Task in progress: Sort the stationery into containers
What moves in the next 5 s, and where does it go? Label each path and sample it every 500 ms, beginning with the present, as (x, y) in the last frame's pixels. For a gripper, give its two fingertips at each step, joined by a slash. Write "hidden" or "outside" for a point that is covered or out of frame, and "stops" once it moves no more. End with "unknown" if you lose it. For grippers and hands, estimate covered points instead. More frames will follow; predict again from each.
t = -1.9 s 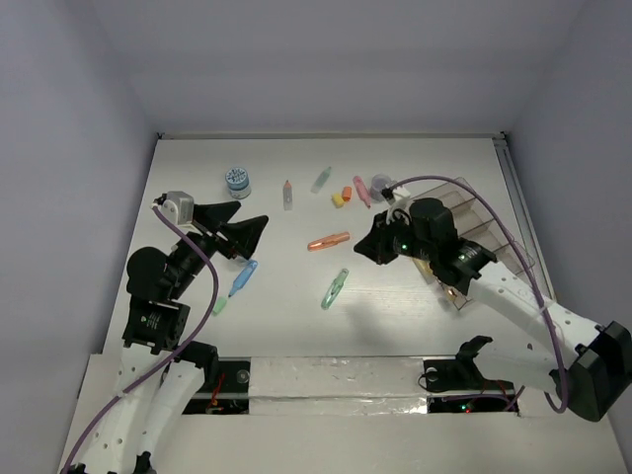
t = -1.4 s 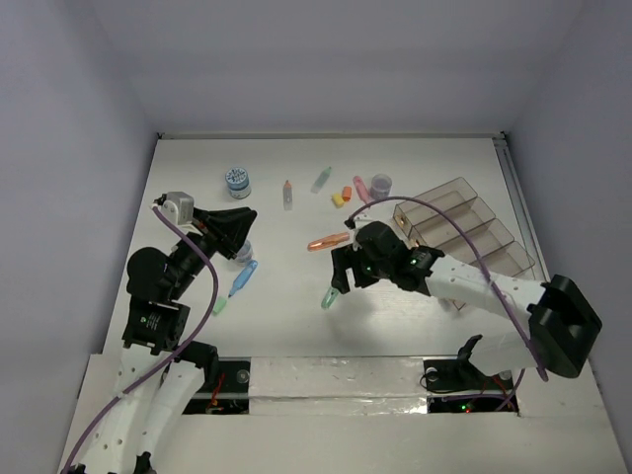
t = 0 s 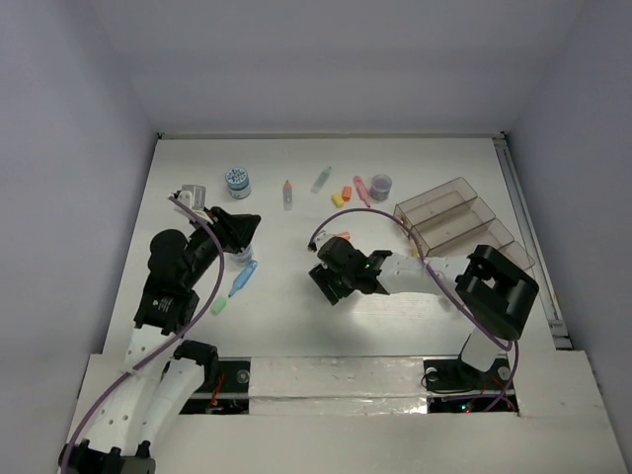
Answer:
green correction tape pen: hidden (328, 279) (332, 279) (328, 277) (325, 275) (325, 273) (326, 271) (326, 270) (328, 265) (329, 263) hidden
left gripper: (255, 215)/(261, 218) (282, 237)/(286, 241) (311, 252)/(314, 256) (316, 251)/(319, 256) (320, 251)/(323, 256) (320, 250)/(323, 255) (321, 250)/(324, 254) (322, 248)/(325, 252) (323, 243)/(325, 247) (324, 238)/(326, 243) (327, 235)/(329, 240)
right gripper: (329, 301)/(337, 301) (330, 283)/(338, 290) (336, 279)/(344, 288) (334, 284)/(340, 287) (331, 289)/(338, 285) (330, 286)/(337, 282) (328, 283)/(336, 280) (328, 282)/(336, 278) (330, 277)/(338, 273) (329, 269)/(337, 265) (326, 258)/(334, 253)

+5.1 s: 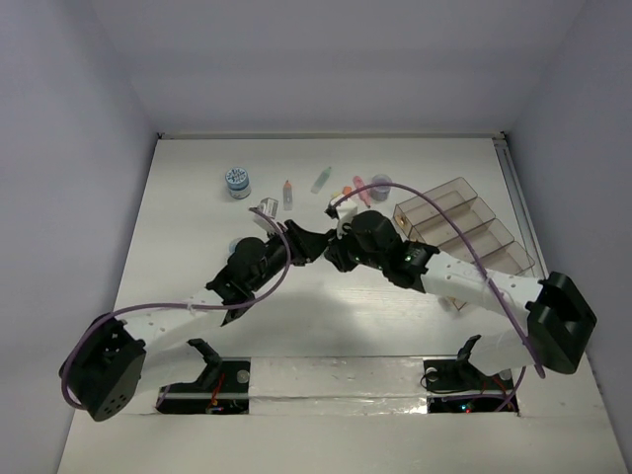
green correction tape pen: hidden (303, 262) (298, 262) (295, 260) (294, 262) hidden hidden (465, 258) (453, 255) hidden hidden
left gripper: (328, 234)/(330, 239) (307, 226)/(309, 230) (256, 222)/(274, 224) (230, 225)/(260, 228) (224, 230)/(256, 233) (227, 232)/(259, 239) (235, 233)/(267, 245) (242, 234)/(272, 250) (244, 230)/(273, 241) (239, 225)/(259, 229) (234, 222)/(252, 224)
right gripper: (325, 256)/(333, 251) (325, 244)/(332, 246) (302, 262)/(314, 260) (287, 271)/(300, 268) (288, 274)/(300, 271) (360, 242)/(368, 243) (436, 215)/(443, 223) (453, 234)/(466, 250) (406, 228)/(417, 241) (331, 222)/(352, 245) (309, 230)/(334, 251)

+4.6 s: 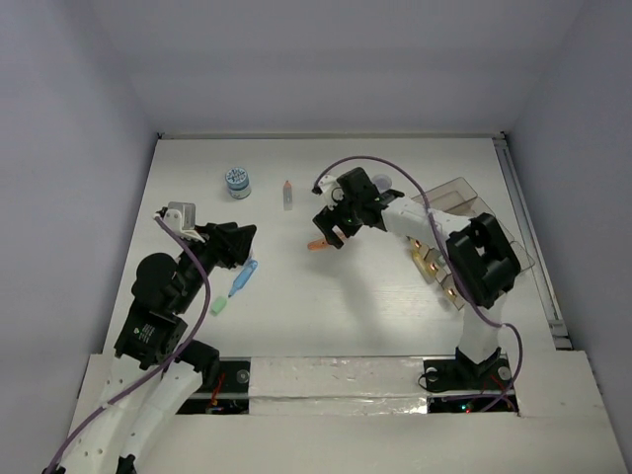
orange correction tape pen: (328, 241) (328, 241) (326, 246) (317, 222) (310, 209) (307, 210) (304, 212) (303, 212) (301, 211) (300, 214) (297, 223)
left gripper: (238, 224)/(256, 226) (233, 222)/(252, 224) (232, 221)/(251, 223) (256, 227)/(266, 231) (283, 233)/(290, 237) (303, 234)/(314, 238) (302, 231)/(317, 235) (302, 231)/(313, 234) (301, 231)/(311, 233) (299, 229)/(309, 231) (294, 232)/(303, 236)
right gripper: (316, 221)/(340, 247) (308, 233)/(332, 253) (313, 244)/(322, 246) (307, 217)/(316, 224) (303, 202)/(311, 211) (299, 203)/(308, 210) (296, 205)/(304, 211) (294, 206)/(303, 211) (294, 206)/(301, 211) (293, 209)/(300, 214) (289, 224)/(311, 240)

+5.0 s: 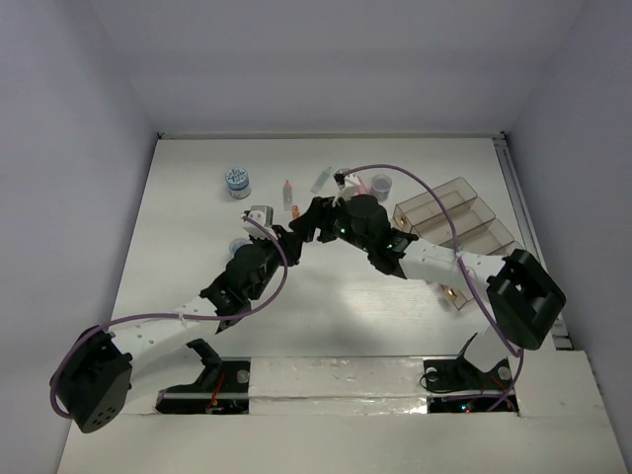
orange correction tape pen: (297, 223) (299, 231) (300, 228) (301, 229) (304, 231) (305, 233) (305, 235) (301, 229) hidden hidden (418, 211)
left gripper: (294, 232)/(303, 236) (297, 238)/(305, 241) (299, 238)/(307, 241) (300, 240)/(309, 243) (302, 242)/(311, 245) (303, 243)/(312, 246) (302, 243)/(311, 247) (299, 236)/(307, 240) (301, 234)/(310, 238) (304, 237)/(319, 245) (299, 243)/(322, 255)
right gripper: (289, 224)/(311, 240) (284, 221)/(303, 238) (287, 218)/(301, 229) (288, 217)/(301, 227) (291, 219)/(303, 228) (294, 220)/(305, 229) (296, 220)/(306, 230) (290, 214)/(301, 224) (289, 215)/(301, 226) (333, 204)/(344, 215) (408, 200)/(416, 210)

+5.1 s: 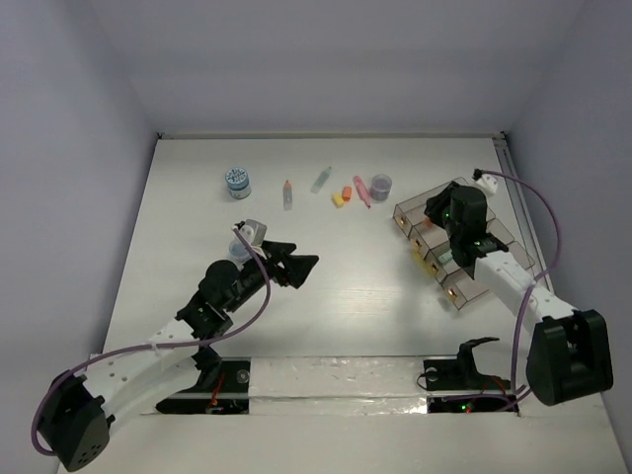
orange correction tape pen: (433, 217) (458, 239) (456, 252) hidden hidden (460, 265) stops
blue correction tape pen: hidden hidden hidden hidden (243, 278) (243, 278) (243, 278) (243, 278) (248, 280) (256, 282) (268, 282)
left gripper: (296, 245)/(319, 258) (290, 249)/(313, 262) (288, 249)/(310, 262) (277, 246)/(300, 255) (253, 223)/(277, 228) (180, 209)/(210, 207) (184, 213)/(217, 209) (188, 215)/(222, 211) (194, 216)/(228, 214) (203, 218)/(236, 217) (213, 221)/(243, 221)
right gripper: (425, 209)/(433, 218) (451, 228)/(461, 238) (442, 230)/(454, 244) (407, 216)/(416, 234) (300, 261)/(318, 274) (222, 287)/(251, 287) (218, 306)/(244, 297) (230, 301)/(254, 295) (236, 294)/(254, 293) (236, 286)/(247, 290) (244, 276)/(249, 284)

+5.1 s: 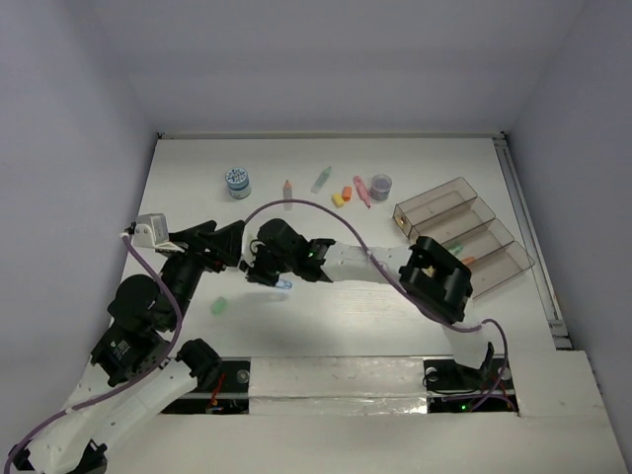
blue correction tape pen: (272, 281) (314, 231) (309, 228) (309, 228) (308, 227) (307, 228) (306, 229) (309, 245) (315, 248) stops
left gripper: (215, 222)/(244, 221) (257, 234)/(265, 236) (312, 255)/(317, 259) (315, 250)/(320, 254) (315, 247)/(323, 250) (302, 245)/(324, 252) (298, 242)/(321, 252) (302, 244)/(322, 250) (301, 257)/(315, 261) (301, 258)/(320, 265) (302, 257)/(327, 266)
right gripper: (248, 275)/(252, 282) (300, 211)/(308, 214) (297, 206)/(305, 211) (298, 210)/(306, 215) (300, 212)/(307, 217) (306, 207)/(312, 213) (308, 210)/(314, 216) (308, 235)/(314, 240) (315, 233)/(321, 238) stops

